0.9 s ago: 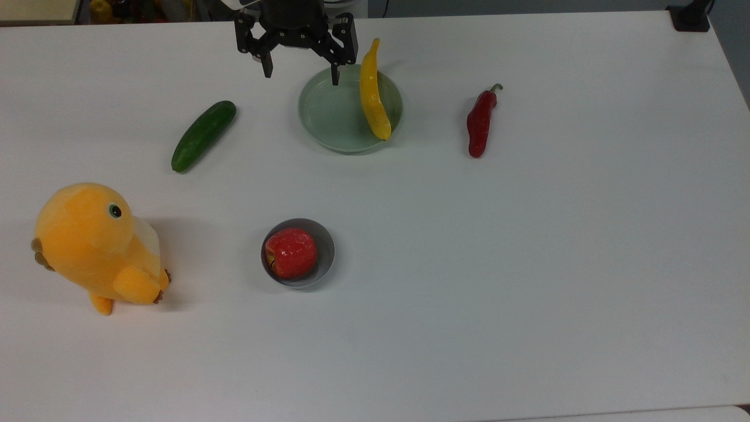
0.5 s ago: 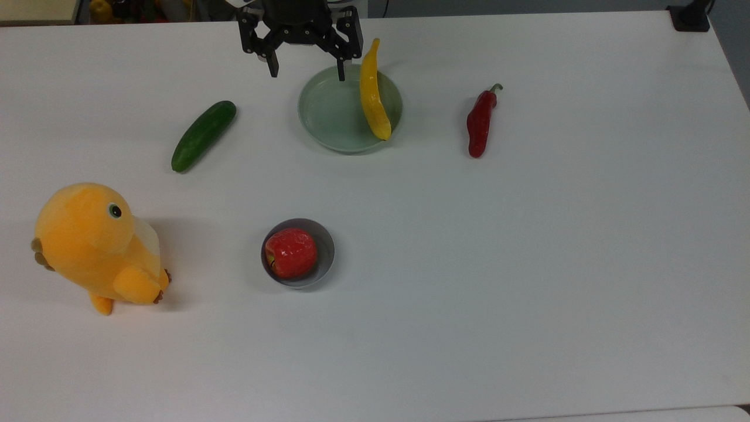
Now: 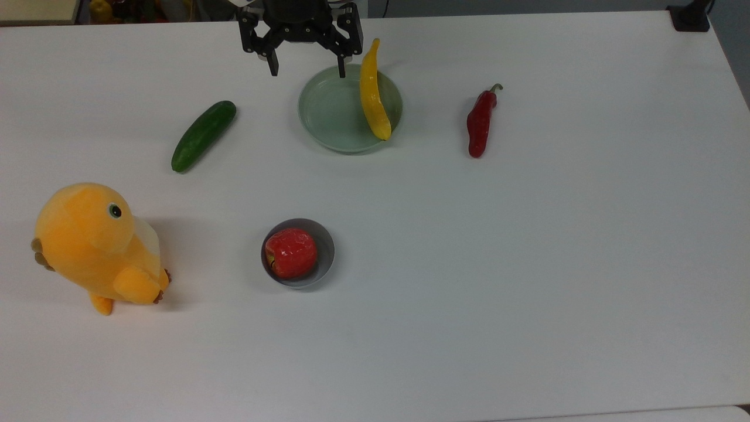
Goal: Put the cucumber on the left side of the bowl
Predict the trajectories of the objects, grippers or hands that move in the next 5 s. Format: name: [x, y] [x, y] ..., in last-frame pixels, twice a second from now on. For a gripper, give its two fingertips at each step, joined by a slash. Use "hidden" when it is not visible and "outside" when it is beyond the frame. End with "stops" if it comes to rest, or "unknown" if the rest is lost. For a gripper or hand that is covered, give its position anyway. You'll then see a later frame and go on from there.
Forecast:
green cucumber: [204, 136] [204, 136] [204, 136] [204, 136] [204, 136] [204, 136] [204, 136] [204, 136] [197, 131] [197, 134] [230, 156]
gripper: [278, 71]/[339, 73] [288, 71]/[348, 72] [277, 65]/[332, 73] [192, 54]/[239, 71] [168, 81]/[213, 99] [166, 96]/[209, 114] [170, 117]/[212, 135] [180, 126]/[221, 142] [187, 135]/[208, 144] [185, 137]/[206, 146] [217, 164]/[240, 170]

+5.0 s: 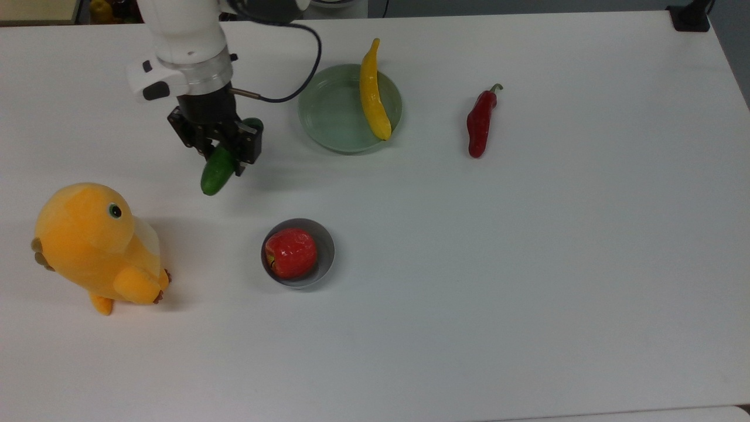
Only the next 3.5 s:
green cucumber: [231, 156] [307, 182] [360, 220] [352, 232] [355, 254] stops
gray bowl: [298, 253] [298, 253] [298, 253] [298, 253] [282, 252] stops
red apple: [291, 253] [291, 253] [291, 253] [291, 253] [275, 253] stops
gripper: [217, 164]/[241, 171] [288, 197]/[317, 199] [352, 242]/[379, 242] [341, 250]/[368, 249] [325, 250]/[368, 249] [319, 249]/[373, 248] [317, 209]/[375, 209] [300, 100]/[361, 102]

